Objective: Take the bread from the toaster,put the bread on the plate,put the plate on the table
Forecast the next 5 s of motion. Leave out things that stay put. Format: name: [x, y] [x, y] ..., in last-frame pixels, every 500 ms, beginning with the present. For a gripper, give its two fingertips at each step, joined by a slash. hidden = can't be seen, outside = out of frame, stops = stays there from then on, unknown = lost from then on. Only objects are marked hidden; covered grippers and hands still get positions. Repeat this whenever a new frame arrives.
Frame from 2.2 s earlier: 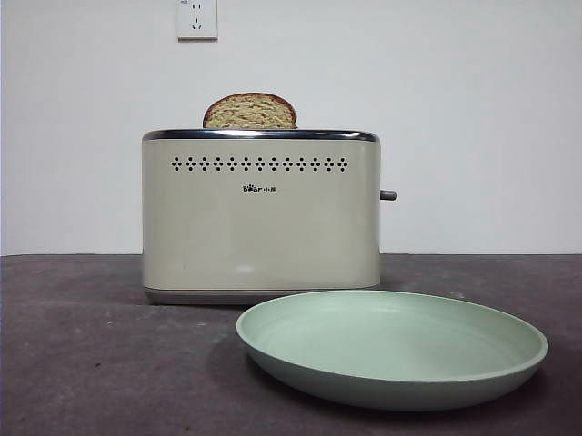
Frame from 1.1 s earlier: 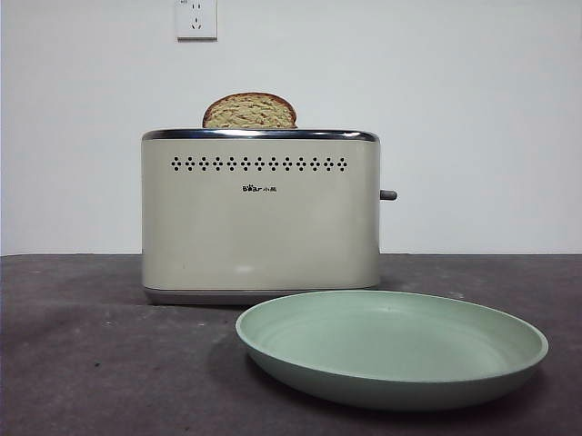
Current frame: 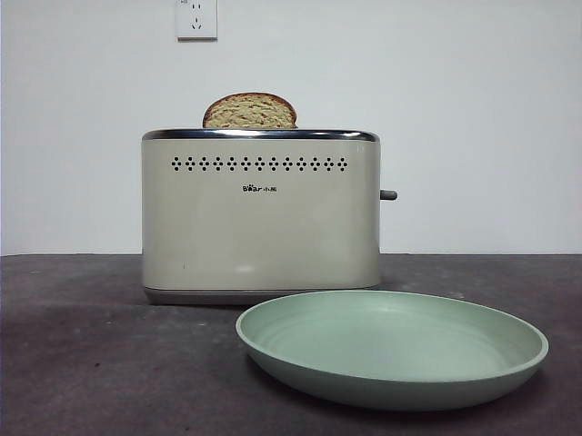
slice of bread: [253, 157] [253, 157] [253, 157] [253, 157] [253, 157] [253, 157] [252, 126] [252, 75] hidden [188, 1] [163, 2]
pale green plate: [392, 349] [392, 349] [392, 349] [392, 349] [392, 349] [392, 349] [392, 349] [392, 349] [392, 349] [391, 349] [377, 334]
left gripper: outside outside outside [184, 40]/[214, 13] [220, 86]/[249, 62] [236, 116]/[256, 108] [247, 86]/[253, 88] [244, 34]/[250, 35] outside outside outside
right gripper: outside outside outside outside outside outside outside outside [526, 125]/[573, 152] [478, 254]/[520, 271] [458, 320]/[468, 322]

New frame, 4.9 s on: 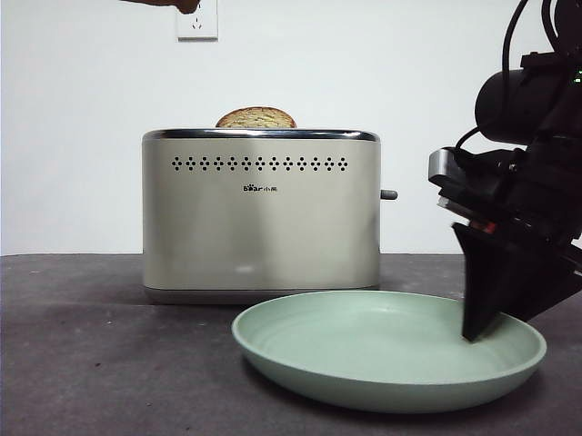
slice of bread: [159, 1] [176, 7] [259, 153] [260, 213] [258, 236] [272, 277] [243, 326] [224, 351] stops
pale green plate: [389, 350] [328, 273] [302, 256] [303, 258] [311, 263] [322, 289] [289, 336] [269, 363] stops
left gripper: outside outside [273, 98]/[296, 71] [258, 147]/[298, 120] [250, 184]/[286, 161] [254, 124]/[287, 96] outside outside outside outside outside
right gripper: [468, 340]/[478, 342] [418, 242]/[426, 246] [401, 223]/[409, 227] [401, 223]/[409, 226] [406, 228]/[415, 232] [412, 241]/[421, 245] [387, 297]/[396, 300] [367, 311]/[395, 322] [388, 181]/[420, 204] [421, 43]/[439, 67] [430, 41]/[439, 50]

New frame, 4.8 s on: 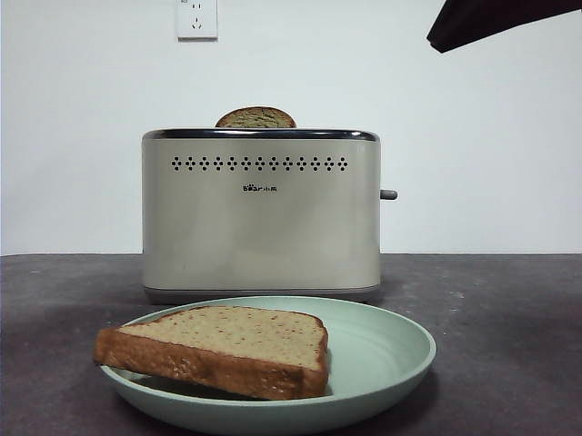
right gripper: [430, 41]/[439, 50] [430, 41]/[439, 50] [430, 41]/[439, 50] [430, 41]/[439, 50] [430, 41]/[439, 50] [430, 41]/[439, 50] [430, 41]/[439, 50] [430, 41]/[439, 50] [430, 41]/[439, 50] [460, 24]/[469, 30] [504, 0]/[513, 0]

